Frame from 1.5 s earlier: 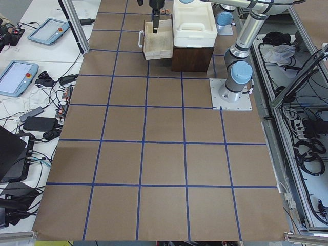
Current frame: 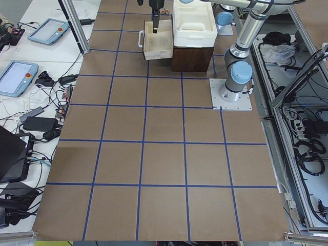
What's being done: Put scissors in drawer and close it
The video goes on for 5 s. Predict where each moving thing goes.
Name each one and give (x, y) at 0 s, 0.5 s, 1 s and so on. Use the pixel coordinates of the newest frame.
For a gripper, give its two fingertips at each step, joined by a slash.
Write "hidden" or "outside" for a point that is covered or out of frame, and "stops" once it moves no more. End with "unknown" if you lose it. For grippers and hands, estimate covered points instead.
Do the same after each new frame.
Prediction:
robot's right gripper: outside outside outside outside outside outside outside outside outside outside (165, 2)/(156, 4)

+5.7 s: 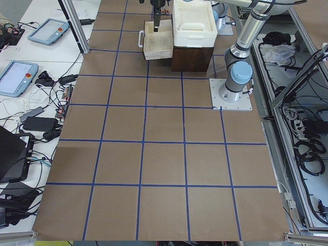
orange-handled scissors: (164, 11) (164, 11) (164, 11) (164, 8) hidden hidden hidden (149, 3) (150, 8) (152, 18) (153, 29)
robot's right gripper: (168, 5)/(159, 9) (169, 7)/(161, 10) (167, 8)/(164, 9) (165, 4)/(162, 5) outside outside outside (153, 1)/(149, 1) (156, 12)/(152, 12) (156, 21)/(152, 22) (158, 31)/(154, 31)

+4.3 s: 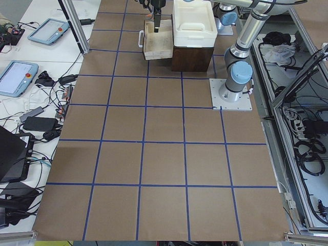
orange-handled scissors: (151, 14) (152, 25) (154, 37) (154, 42) stops
robot's left gripper: (156, 33)/(156, 23) (156, 33)/(156, 23) (156, 33)/(156, 23) (156, 33)/(156, 23) (155, 35)/(154, 25) (149, 36)/(150, 27) (139, 36)/(139, 27) (132, 38)/(131, 29) (129, 42)/(129, 34) (131, 47)/(131, 39) (135, 50)/(135, 43)
robot's right gripper: (156, 18)/(152, 18) (159, 28)/(154, 28) (158, 34)/(154, 35) (161, 27)/(149, 28) (156, 12)/(145, 9) outside outside outside outside outside outside

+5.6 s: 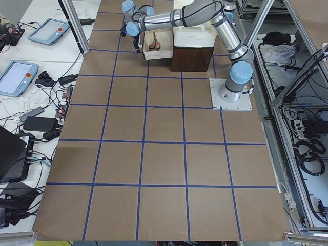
orange-handled scissors: (154, 42) (156, 42) (158, 42) (163, 41) (167, 41) (170, 41) hidden hidden hidden hidden hidden
wooden drawer with white handle: (157, 39) (159, 39) (161, 39) (166, 39) (171, 39) (176, 38) (182, 38) (184, 38) stops
robot's left gripper: (138, 52)/(139, 45) (140, 50)/(141, 43) (142, 46)/(142, 39) (145, 44)/(146, 36) (150, 42)/(151, 34) (158, 42)/(159, 35) (165, 42)/(165, 35) (160, 41)/(161, 34) (154, 37)/(155, 29) (154, 30)/(155, 22) (157, 25)/(158, 16)

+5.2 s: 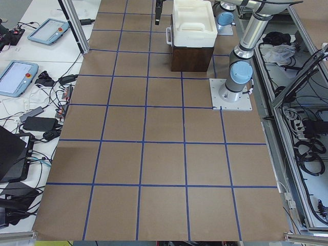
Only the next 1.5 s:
robot's left gripper: (157, 26)/(157, 18) (158, 33)/(156, 23) (160, 32)/(159, 22) (161, 32)/(160, 22)

